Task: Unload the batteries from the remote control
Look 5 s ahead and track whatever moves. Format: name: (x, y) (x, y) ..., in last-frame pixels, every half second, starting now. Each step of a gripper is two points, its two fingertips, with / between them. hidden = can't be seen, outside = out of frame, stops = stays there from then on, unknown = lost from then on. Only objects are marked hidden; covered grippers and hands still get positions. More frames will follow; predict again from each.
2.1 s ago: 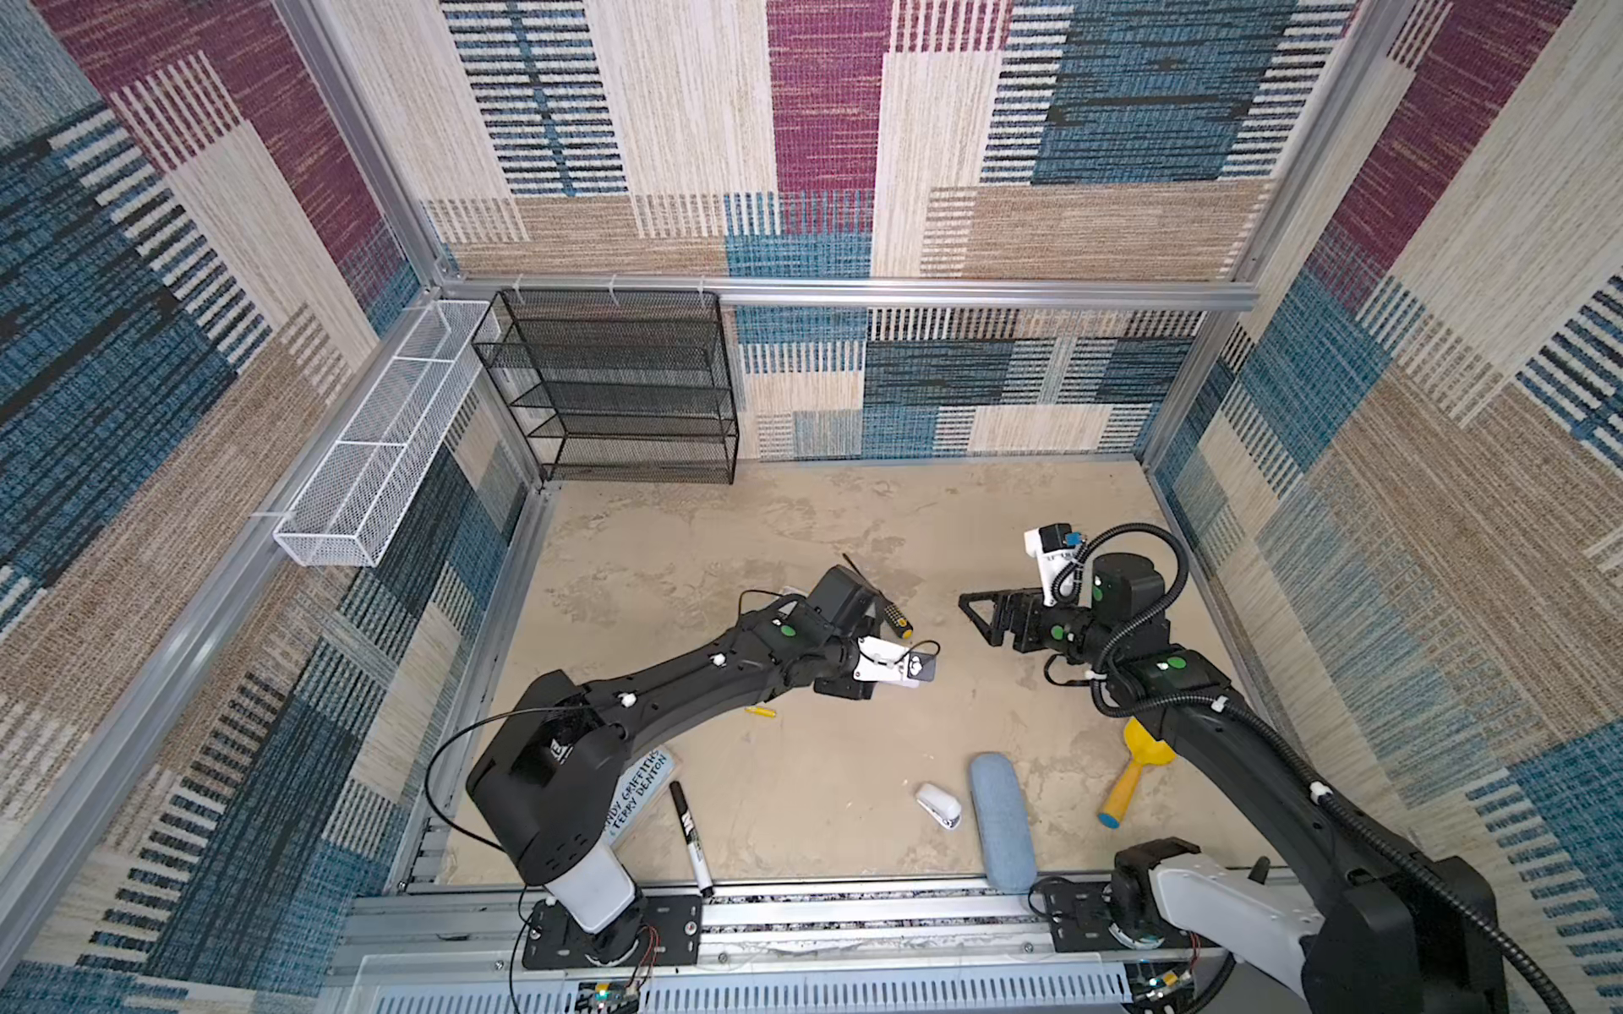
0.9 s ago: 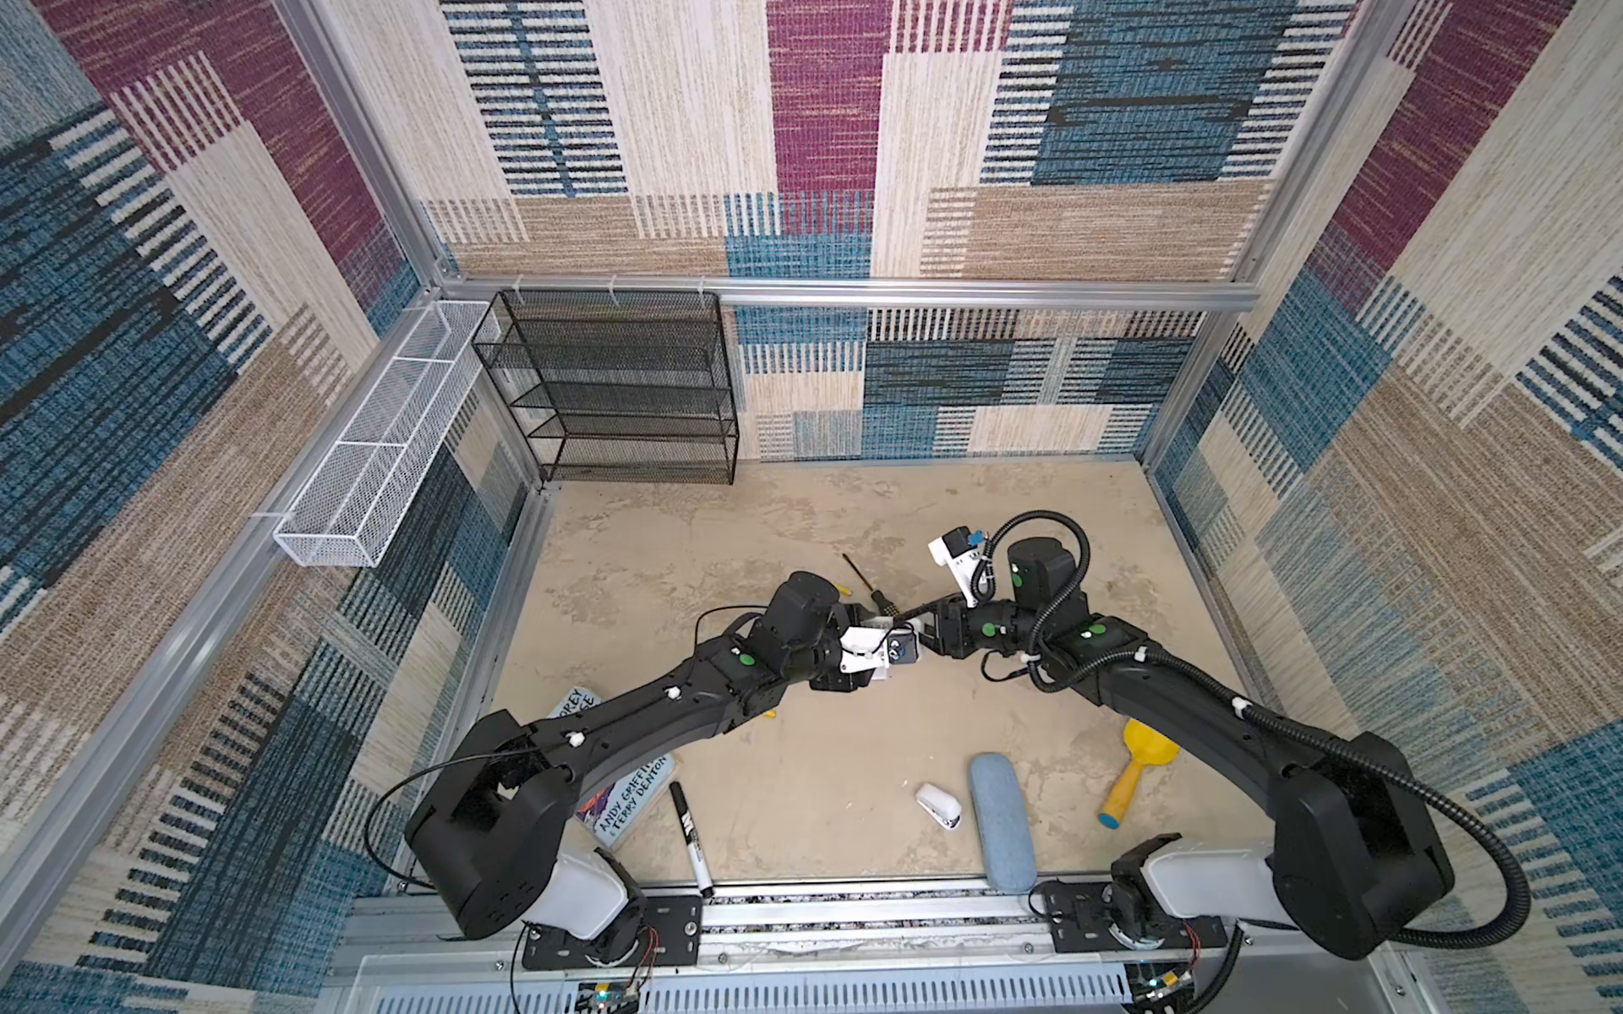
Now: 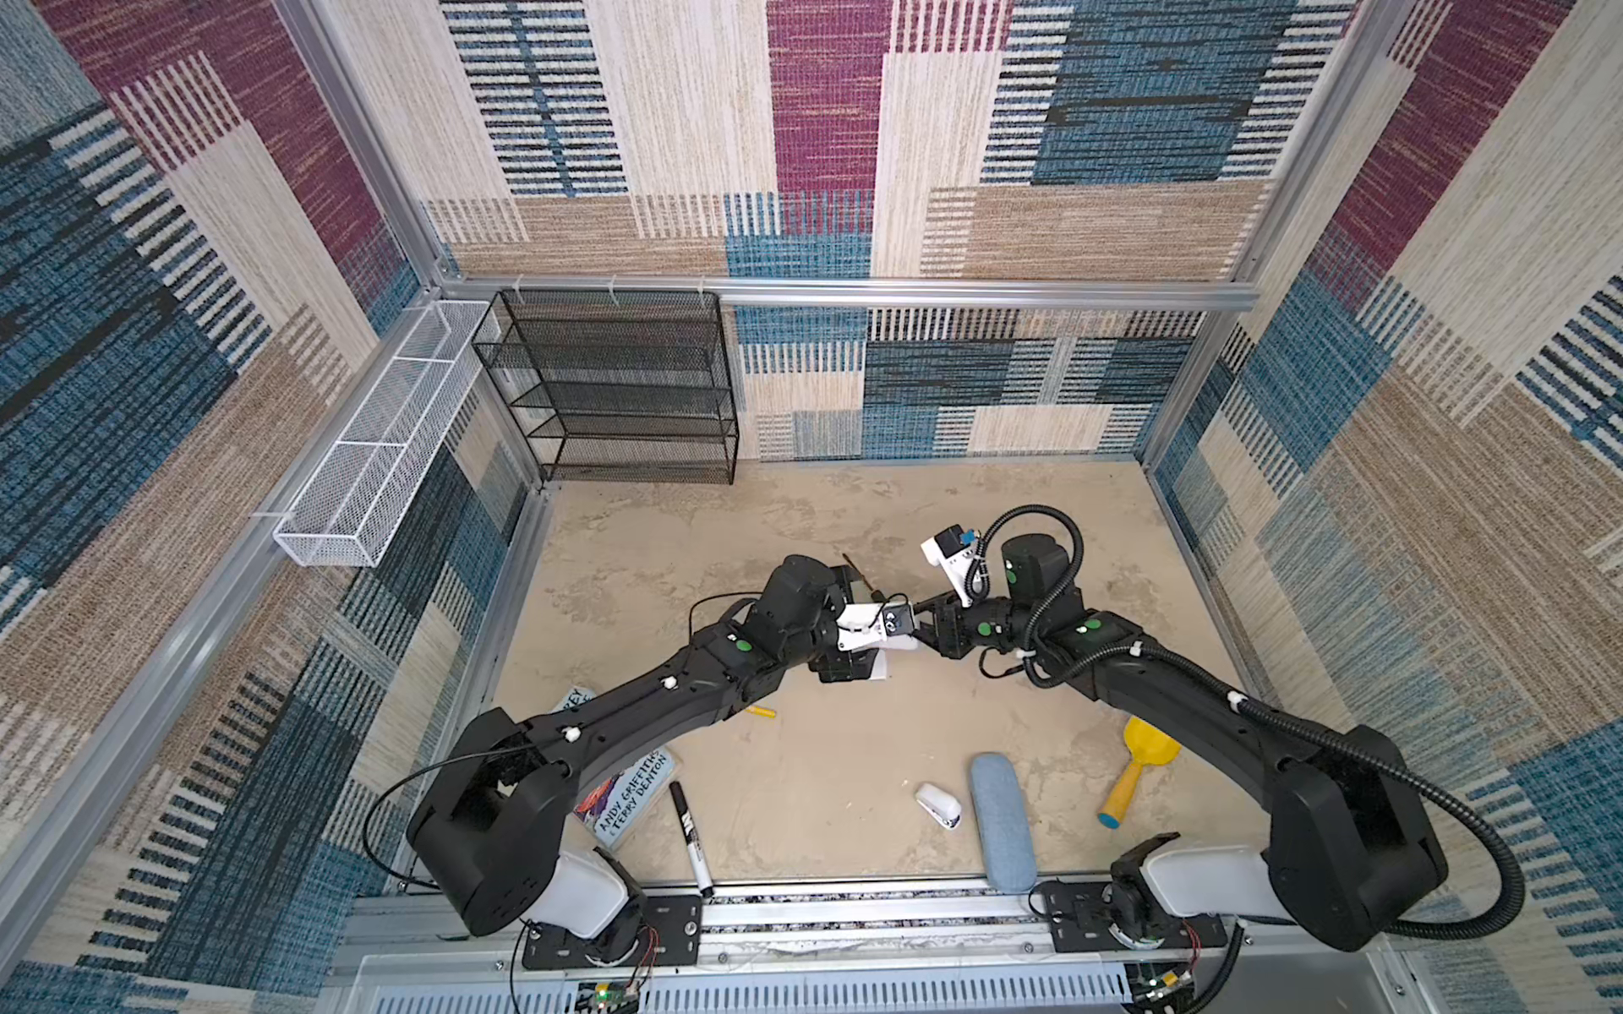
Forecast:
white remote control: (877, 626) (885, 601) (880, 611) (871, 619) (869, 622) (866, 622) (861, 613) (855, 601) (844, 578) stops
robot's left gripper: (859, 577)/(872, 645) (803, 561)/(835, 624) (808, 574)/(833, 642) (835, 582)/(846, 636) (843, 592)/(848, 624) (844, 607)/(846, 621) (837, 597)/(839, 610) (814, 586)/(817, 598) (805, 556)/(808, 565) stops
robot's right gripper: (894, 621)/(899, 617) (898, 602)/(904, 594) (896, 618)/(900, 606) (890, 630)/(893, 617) (889, 632)/(891, 619) (891, 632)/(893, 619) (888, 644)/(898, 602) (894, 595)/(923, 548) (877, 548)/(909, 540) (872, 562)/(896, 562) (871, 574)/(881, 575)

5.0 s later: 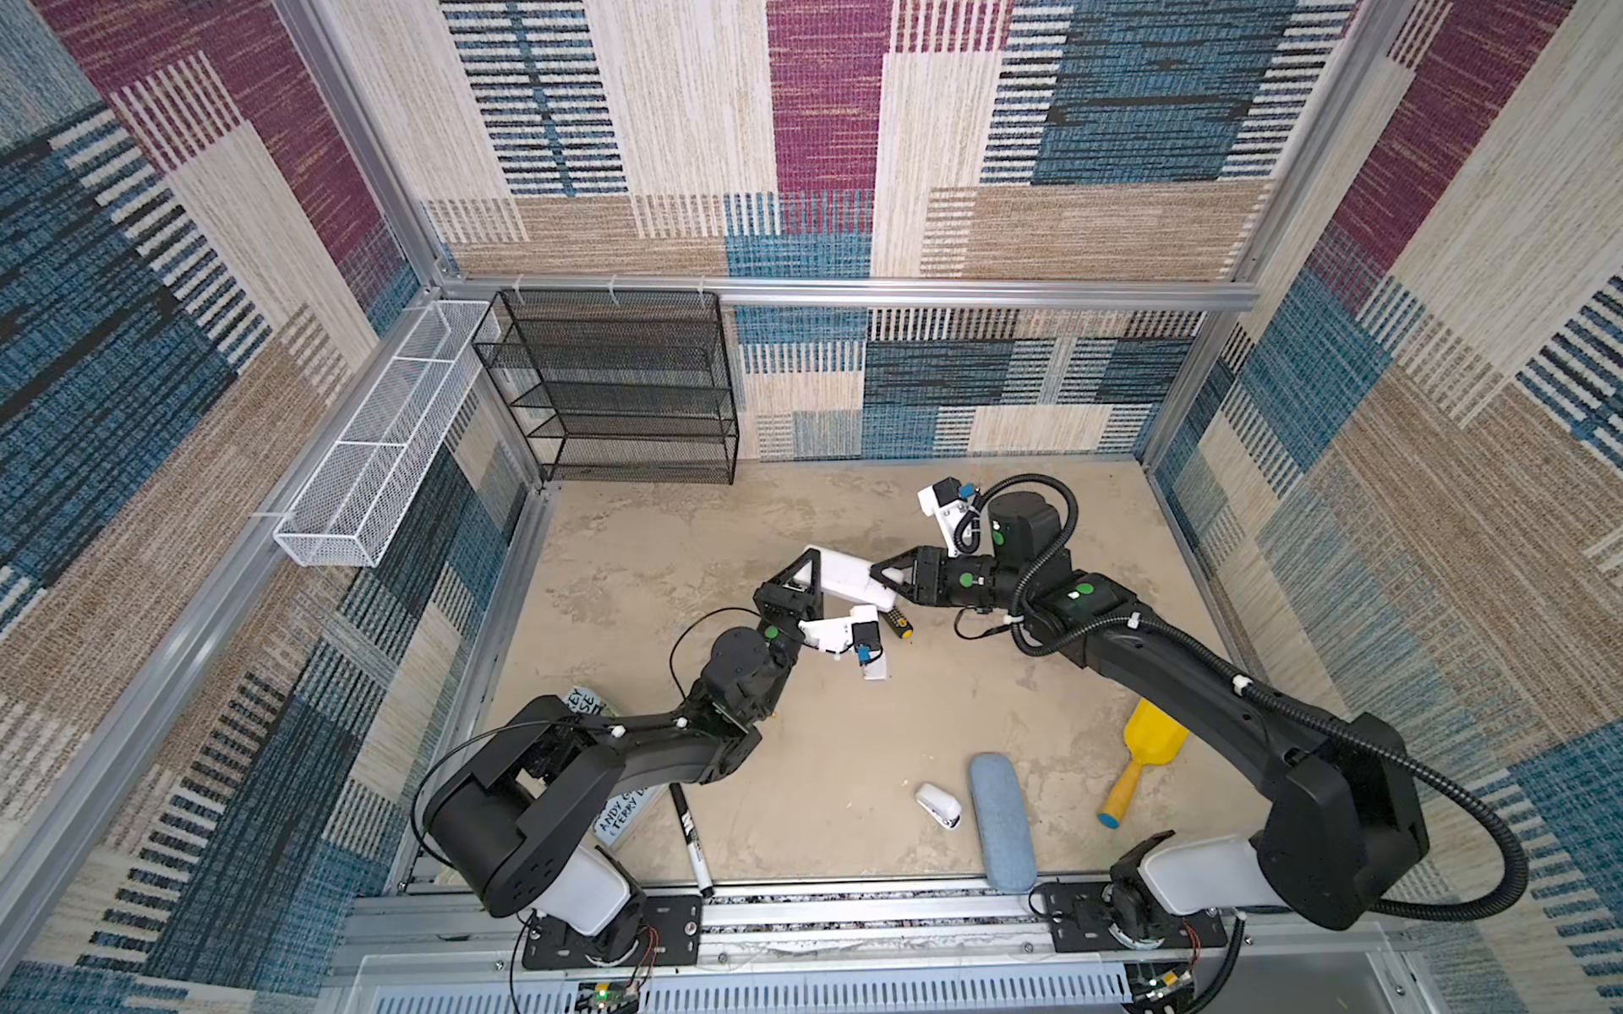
white remote control: (852, 578) (852, 578) (850, 576) (848, 574) (847, 573) (844, 576) (849, 584) (856, 597) (859, 605) (863, 613) (865, 619)
white battery cover: (880, 588) (880, 588) (880, 584) (880, 580) (880, 578) (882, 567) (913, 556) (948, 565) hidden hidden hidden
robot's left gripper: (812, 550)/(815, 557) (810, 547)/(812, 555) (808, 547)/(811, 554) (804, 547)/(807, 554) (801, 548)/(804, 556) (803, 553)/(805, 560) (800, 555)/(803, 563) (819, 586)/(821, 595) stops
robot's right gripper: (871, 574)/(881, 575) (871, 579)/(883, 580) (873, 588)/(888, 590) (878, 586)/(887, 587) (883, 586)/(888, 587) (878, 585)/(880, 585) (912, 542)/(915, 542) (950, 611)/(954, 612) (948, 639)/(951, 640) (950, 642)/(967, 646) (952, 619)/(993, 625)

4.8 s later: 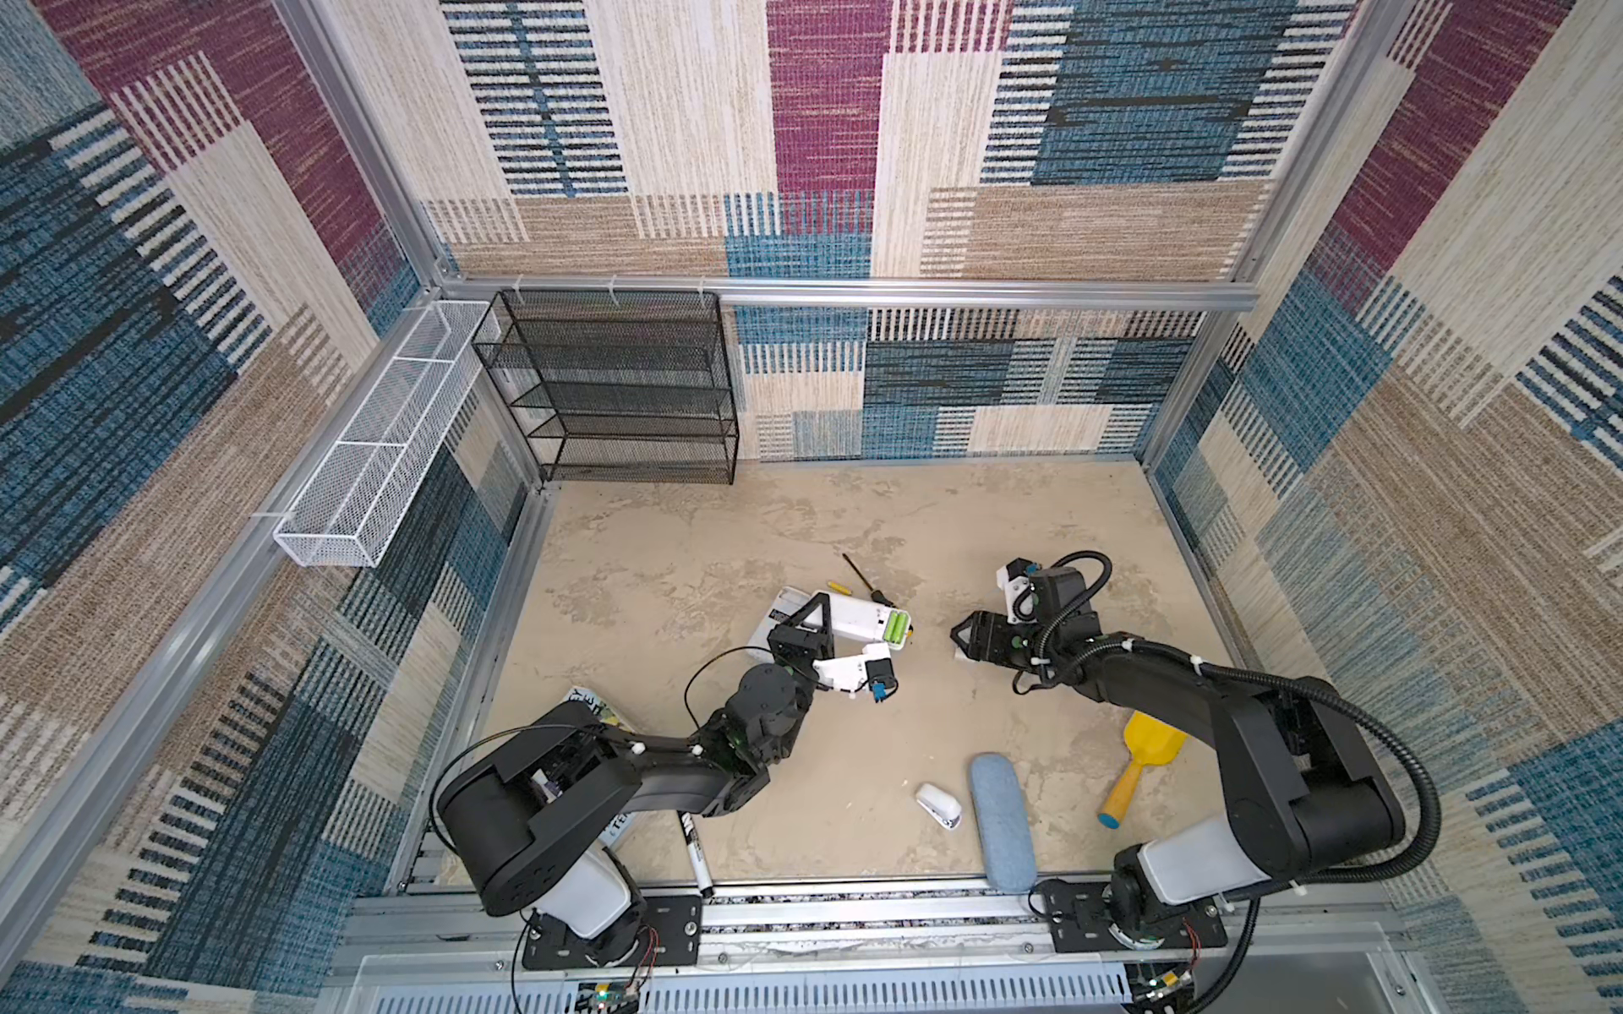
white remote control: (865, 619) (865, 620) (865, 621) (865, 620) (864, 619) (863, 619) (862, 619) (861, 620) (860, 619) (854, 655) (845, 691)
robot's left gripper: (823, 595)/(825, 603) (823, 597)/(824, 605) (824, 598)/(826, 605) (824, 594)/(826, 602) (822, 594)/(824, 602) (823, 596)/(824, 604) (820, 595)/(821, 603) (819, 584)/(826, 610) (796, 578)/(817, 623) (780, 574)/(814, 626) (759, 567)/(803, 618)
robot's right gripper: (952, 633)/(986, 641) (942, 593)/(982, 578) (927, 630)/(949, 572) (909, 652)/(914, 588) (887, 654)/(891, 596) (874, 644)/(879, 600) (873, 639)/(877, 607) (876, 643)/(882, 611) (874, 641)/(881, 609) (881, 673)/(888, 642) (866, 717)/(871, 686)

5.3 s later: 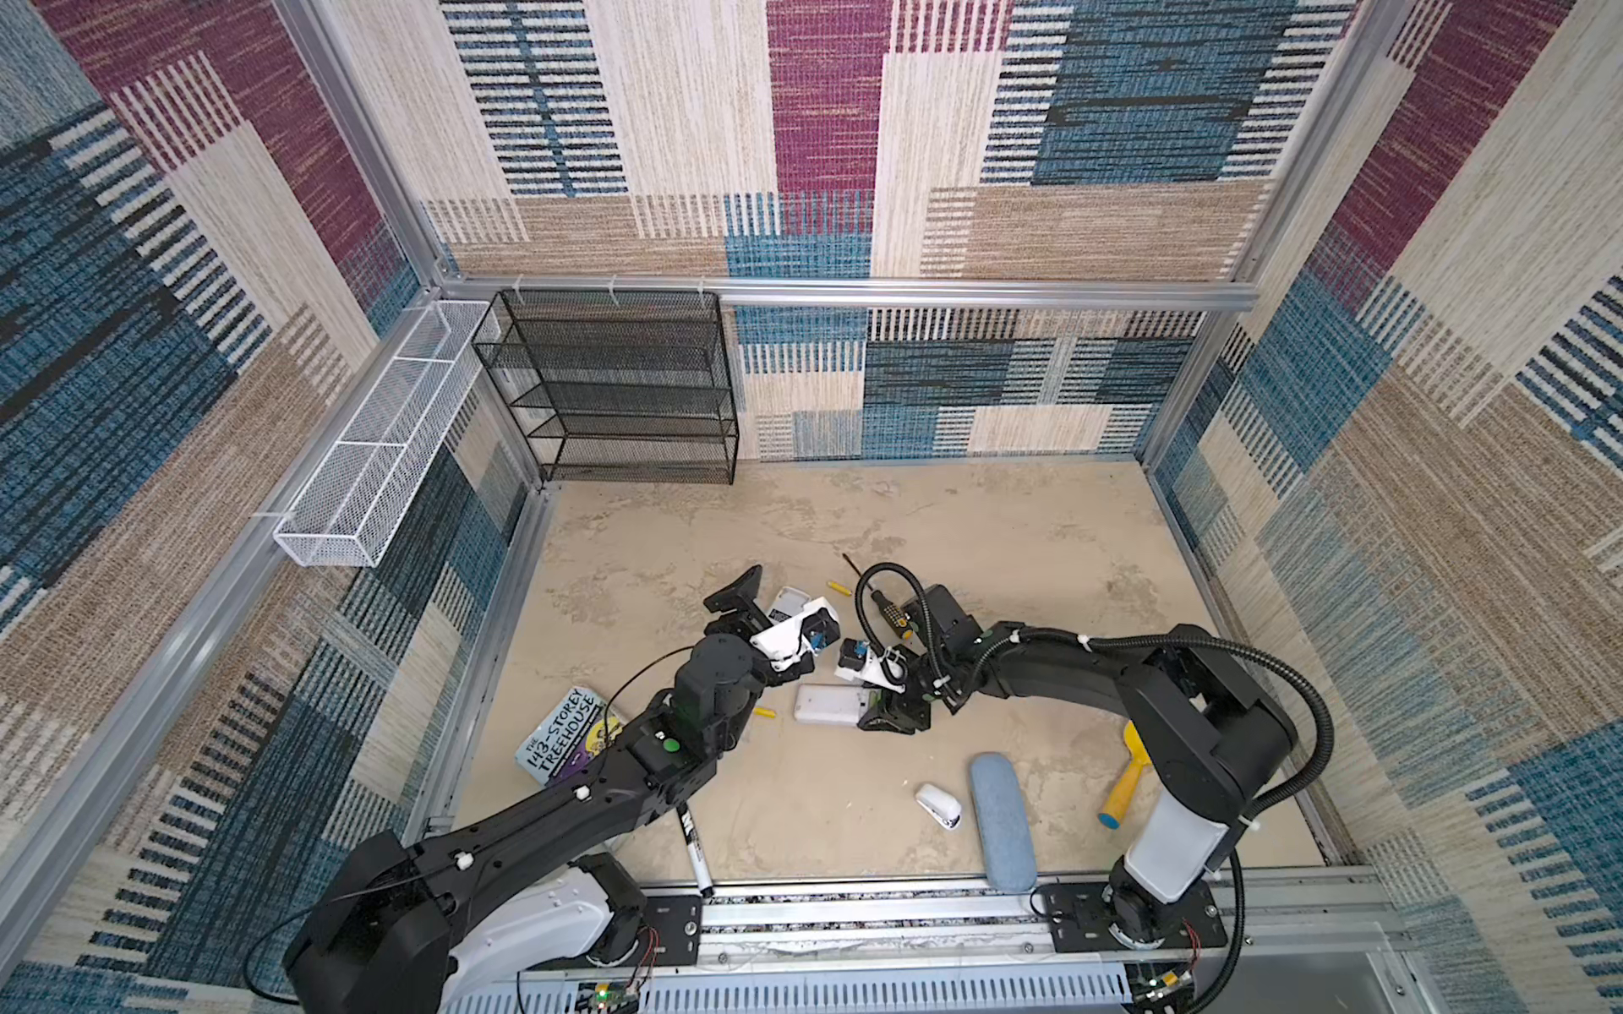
robot's left gripper: (756, 567)/(800, 619) (753, 567)/(797, 618) (755, 569)/(798, 620) (751, 570)/(796, 620) (732, 561)/(787, 604) (724, 552)/(786, 589) (727, 569)/(788, 603) (733, 572)/(792, 607) (732, 574)/(790, 608) (736, 580)/(790, 621) (769, 589)/(808, 645)
robot's right gripper: (860, 725)/(863, 694) (854, 729)/(856, 698) (853, 731)/(856, 694) (864, 735)/(868, 685) (866, 703)/(875, 650) (878, 595)/(909, 572) (890, 621)/(919, 607) (888, 620)/(912, 609) (884, 626)/(899, 618) (890, 618)/(901, 612) (901, 627)/(914, 619)

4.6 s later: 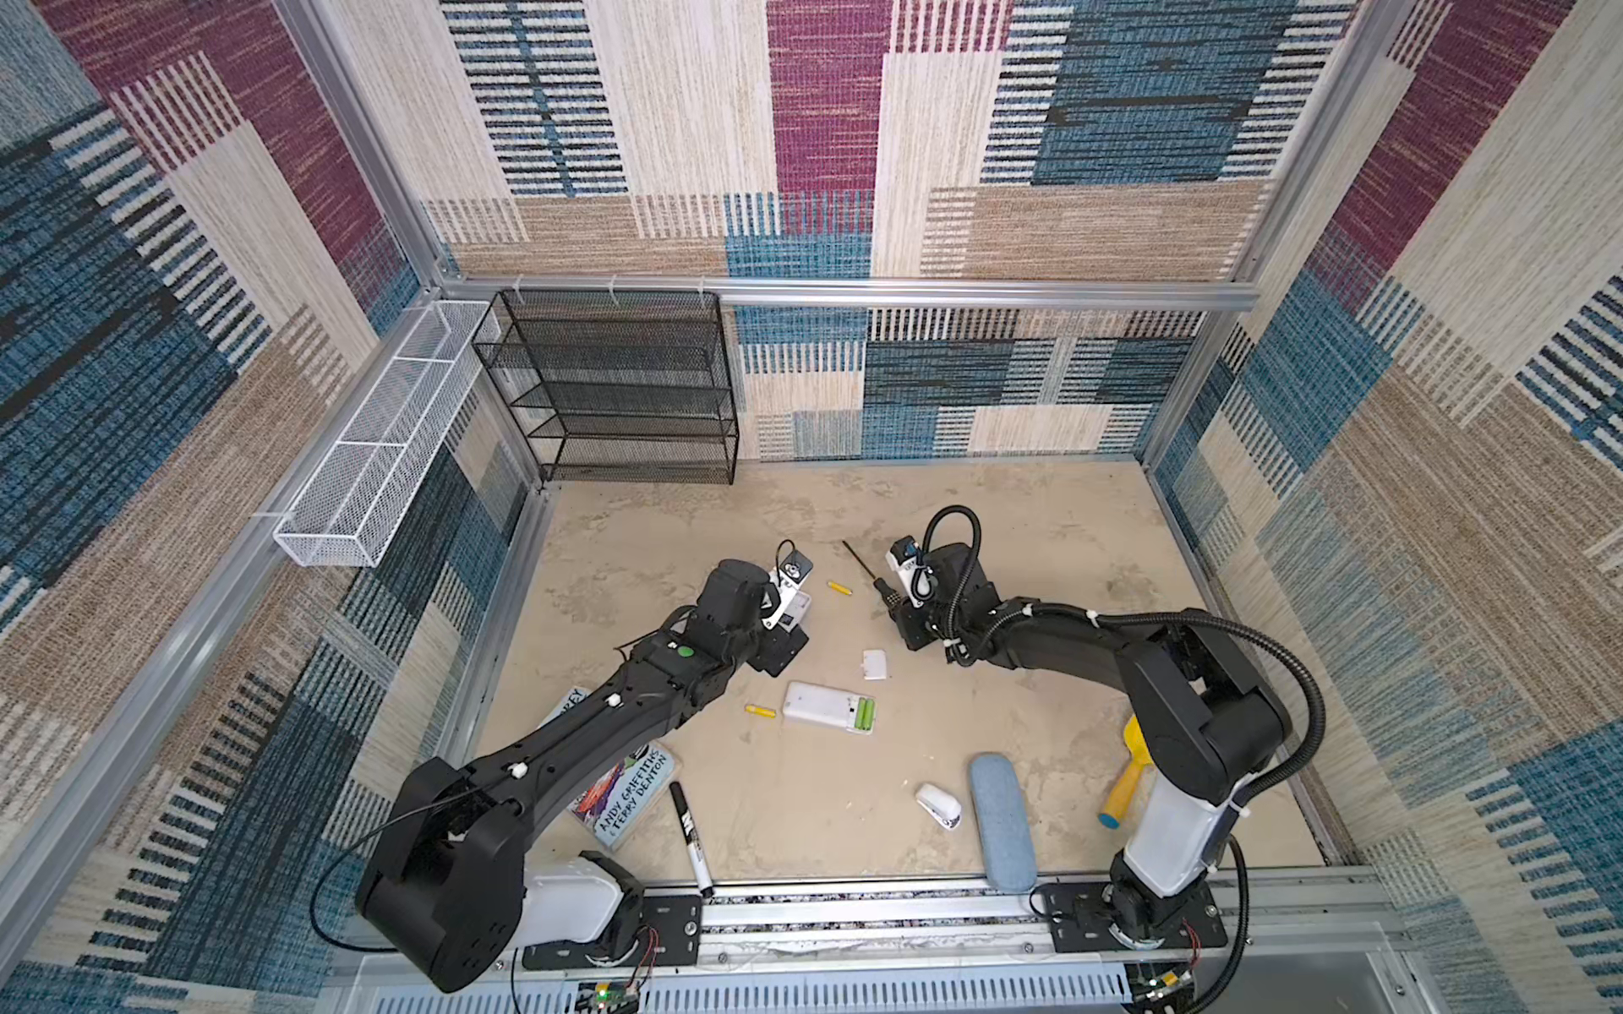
black and yellow screwdriver: (877, 583) (885, 591) (870, 613) (869, 629) (867, 631) (868, 628) (872, 613) (872, 612) (872, 616) (875, 615) (894, 613)
robot's left gripper: (743, 581)/(793, 626) (775, 583)/(813, 641) (815, 564)/(831, 625) (834, 564)/(840, 604) (834, 584)/(834, 592) (832, 591)/(833, 595) (829, 578)/(830, 581) (836, 581)/(837, 585) (835, 587)/(836, 591) (834, 590)/(835, 594) (812, 551)/(833, 616)
robot's right gripper: (891, 612)/(902, 606) (904, 628)/(916, 620) (896, 649)/(907, 638) (893, 662)/(903, 650) (887, 655)/(897, 643) (887, 652)/(901, 634) (913, 627)/(934, 602) (897, 626)/(910, 601) (888, 629)/(899, 608) (891, 621)/(895, 613) (908, 624)/(916, 613)

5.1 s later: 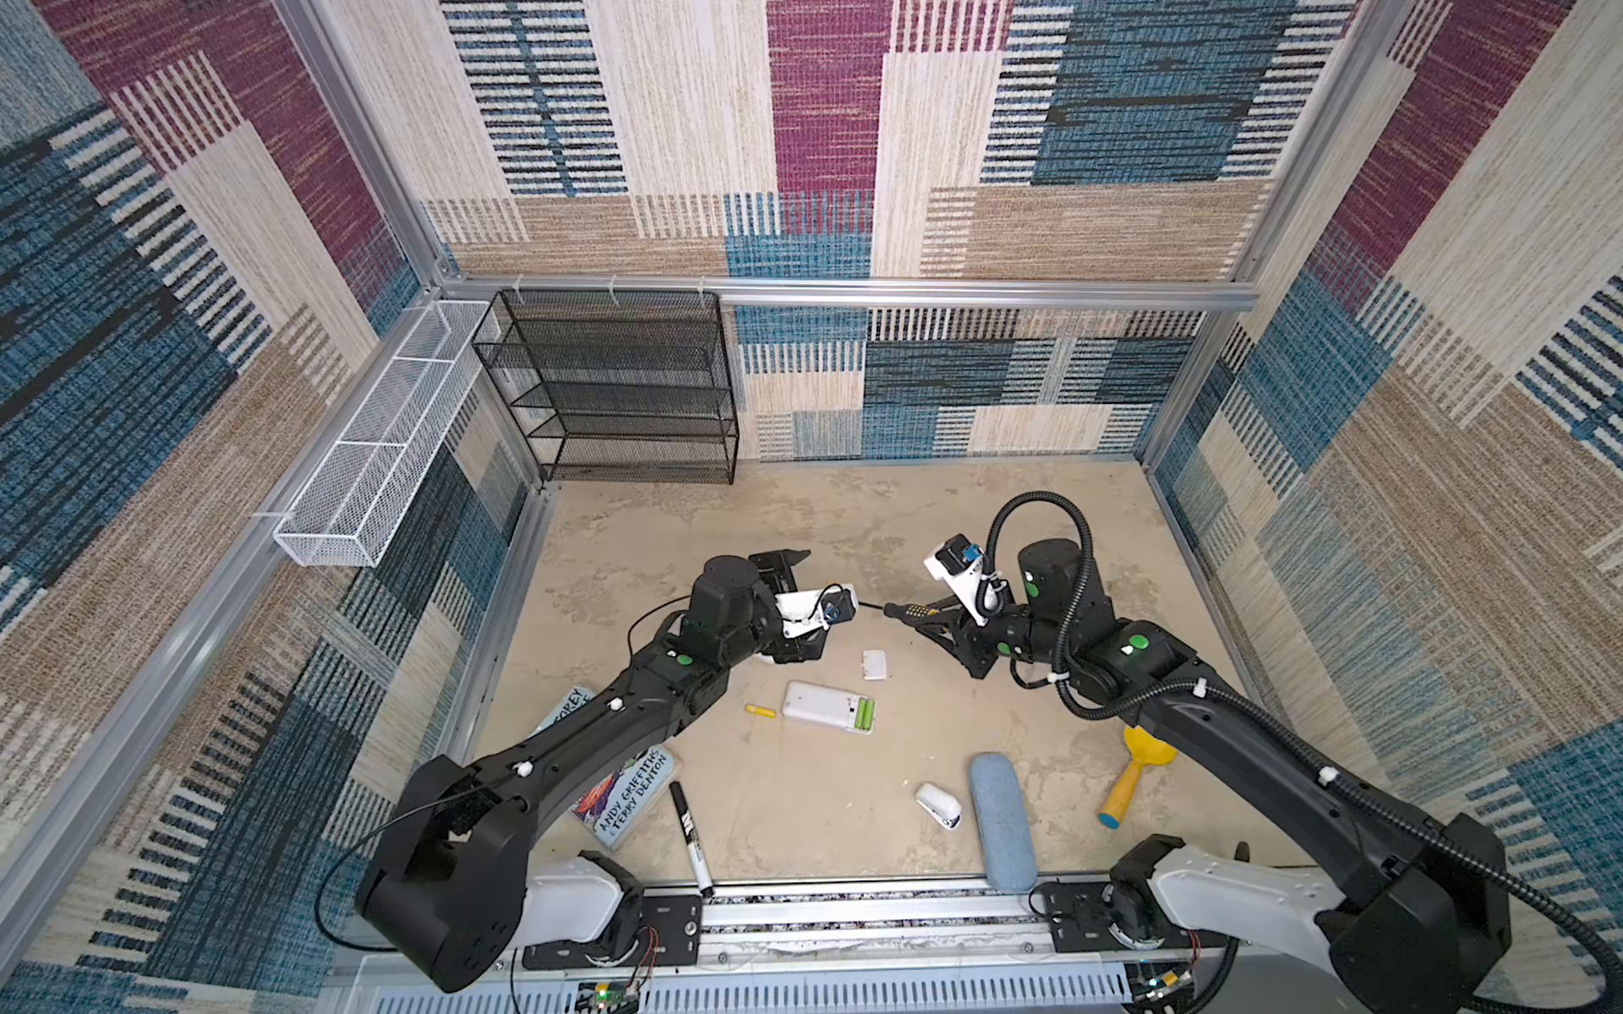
white remote control: (829, 707) (829, 707) (829, 707) (829, 709) (828, 697) (826, 683) (822, 676) stops
black and yellow screwdriver: (903, 613) (910, 601) (923, 603) (927, 605) (935, 616) (936, 634) (912, 672) (897, 696) stops
robot's left gripper: (806, 552)/(827, 619) (808, 629)/(811, 696) (824, 669)/(818, 726) (814, 686)/(810, 734) (807, 690)/(808, 727) (803, 665)/(808, 699) stops
robot's right gripper: (915, 624)/(924, 614) (934, 618)/(944, 607) (943, 621)/(954, 612) (946, 622)/(958, 613) (956, 629)/(968, 621) (949, 648)/(961, 642) (932, 689)/(943, 683) (913, 708)/(925, 700) stops

